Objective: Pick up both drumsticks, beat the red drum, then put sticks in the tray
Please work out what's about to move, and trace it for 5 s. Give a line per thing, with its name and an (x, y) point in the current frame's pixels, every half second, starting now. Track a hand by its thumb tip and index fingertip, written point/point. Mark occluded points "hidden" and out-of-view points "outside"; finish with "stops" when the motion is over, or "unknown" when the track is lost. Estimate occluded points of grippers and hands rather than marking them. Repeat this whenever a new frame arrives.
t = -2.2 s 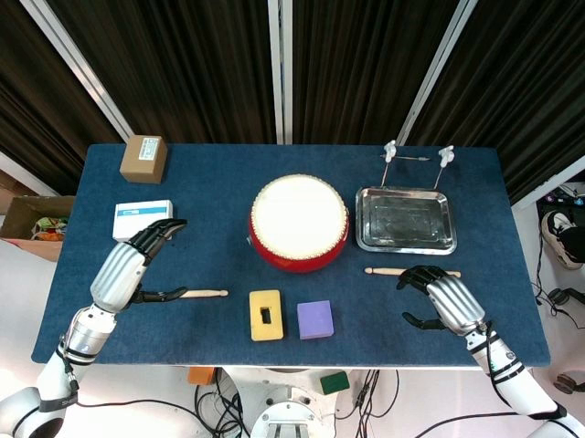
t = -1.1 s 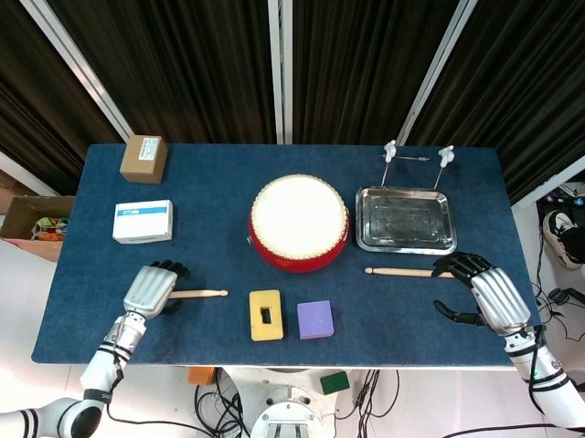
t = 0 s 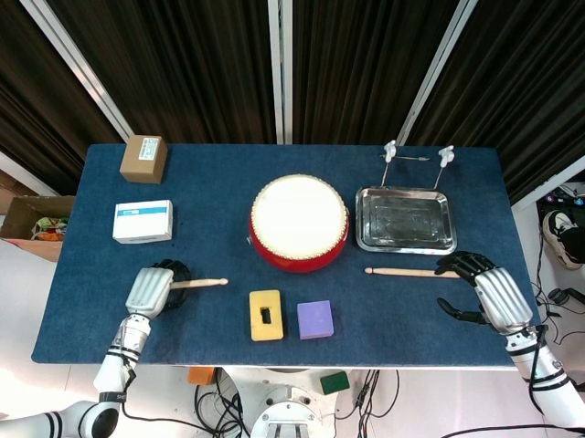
wooden drumstick: (179, 285) (171, 264) (151, 257) (146, 263) (154, 268) (170, 268) (164, 264) (145, 266) stops
left robot hand: (181, 294)/(187, 277) (167, 277)/(176, 256) (156, 261)/(165, 254) (172, 266)/(168, 271) (190, 275)/(176, 281) (196, 276)/(177, 287) (180, 270)/(161, 277) (155, 272)/(144, 272) stops
right robot hand: (438, 299)/(435, 273) (438, 299)/(436, 272) (439, 297)/(437, 269) (441, 294)/(440, 265) (442, 293)/(442, 265) (443, 297)/(443, 268) (439, 304)/(437, 276) (414, 296)/(411, 276) (390, 281)/(386, 260) (393, 278)/(388, 253) (389, 278)/(384, 258)

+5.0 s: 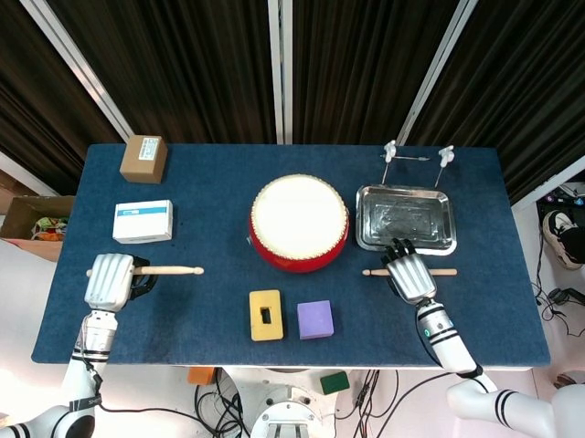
wooden drumstick: (144, 270) (141, 269) (144, 269) (143, 270) (143, 272) (145, 274) (145, 273) (160, 259) (184, 240) (220, 219) (232, 215)
wooden drumstick: (409, 272) (410, 271) (406, 263) (405, 256) (414, 264) (413, 272) (403, 279) (398, 268) (393, 244) (372, 207) (367, 200)
left robot hand: (154, 276)/(144, 274) (152, 274)/(141, 273) (154, 274)/(143, 273) (154, 276)/(143, 274) (155, 278)/(143, 276) (157, 278)/(144, 277) (157, 278)/(145, 277) (168, 265)/(158, 262) (187, 246)/(179, 243) (222, 225)/(215, 222) (228, 223)/(223, 216)
right robot hand: (389, 278)/(384, 258) (396, 271)/(396, 256) (412, 256)/(407, 242) (414, 253)/(398, 242) (400, 267)/(390, 254) (378, 287)/(383, 277) (365, 286)/(378, 286) (377, 271)/(385, 271) (384, 252)/(389, 246) (366, 216)/(371, 209) (361, 209)/(366, 203)

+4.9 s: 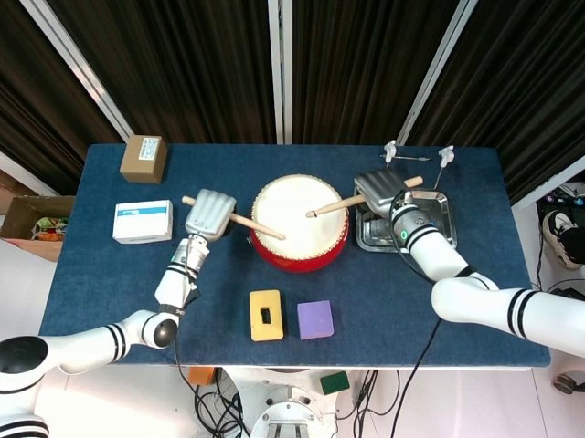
wooden drumstick: (233, 217) (233, 215) (236, 217) (237, 218) (238, 217) (212, 205) (182, 217) (176, 222) (173, 223) (189, 227) (223, 223)
wooden drumstick: (365, 197) (364, 198) (362, 193) (365, 192) (367, 190) (378, 207) (427, 214) (429, 222) (414, 234) (418, 239) (418, 239)
left robot hand: (229, 224)/(225, 217) (228, 223)/(224, 216) (230, 224)/(226, 218) (231, 225)/(228, 218) (232, 225)/(228, 218) (216, 211)/(208, 207) (188, 224)/(179, 220) (182, 228)/(173, 224) (180, 230)/(171, 226) (195, 234)/(186, 229) (225, 231)/(220, 224)
right robot hand: (358, 206)/(364, 200) (357, 208)/(362, 200) (356, 203)/(361, 196) (360, 202)/(366, 194) (363, 200)/(369, 193) (372, 217)/(377, 210) (419, 222)/(426, 215) (423, 230)/(427, 220) (411, 241)/(407, 216) (409, 244)/(400, 199) (349, 244)/(339, 201)

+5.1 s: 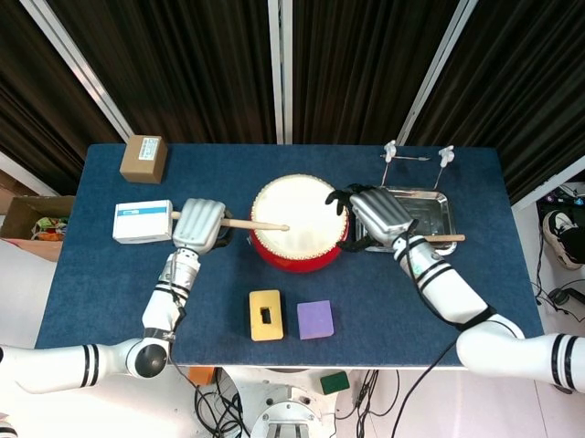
wooden drumstick: (230, 223) (242, 222) (245, 221) (249, 222) (248, 222) (250, 222) (265, 221) (317, 217) (398, 222) (425, 229) (412, 228)
left robot hand: (231, 231)/(227, 223) (244, 230)/(238, 222) (246, 229)/(241, 221) (249, 230)/(243, 222) (248, 230)/(244, 218) (245, 234)/(249, 201) (232, 239)/(238, 186) (198, 236)/(196, 178) (150, 241)/(135, 184) (129, 250)/(106, 195) (118, 255)/(91, 200)
right robot hand: (337, 244)/(326, 202) (292, 241)/(284, 209) (276, 235)/(273, 213) (273, 232)/(269, 217) (272, 231)/(269, 219) (273, 231)/(269, 219) (286, 231)/(283, 219) (341, 231)/(338, 216) (423, 238)/(422, 220) (443, 241)/(442, 225) (430, 235)/(421, 212)

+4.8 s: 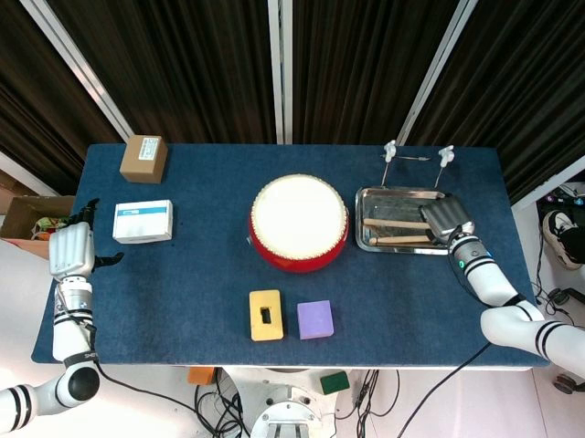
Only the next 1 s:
left robot hand: (123, 254)/(98, 199) (111, 256)/(80, 202) (91, 265)/(69, 205)
right robot hand: (428, 234)/(423, 218) (432, 237)/(419, 203) (453, 230)/(444, 188)

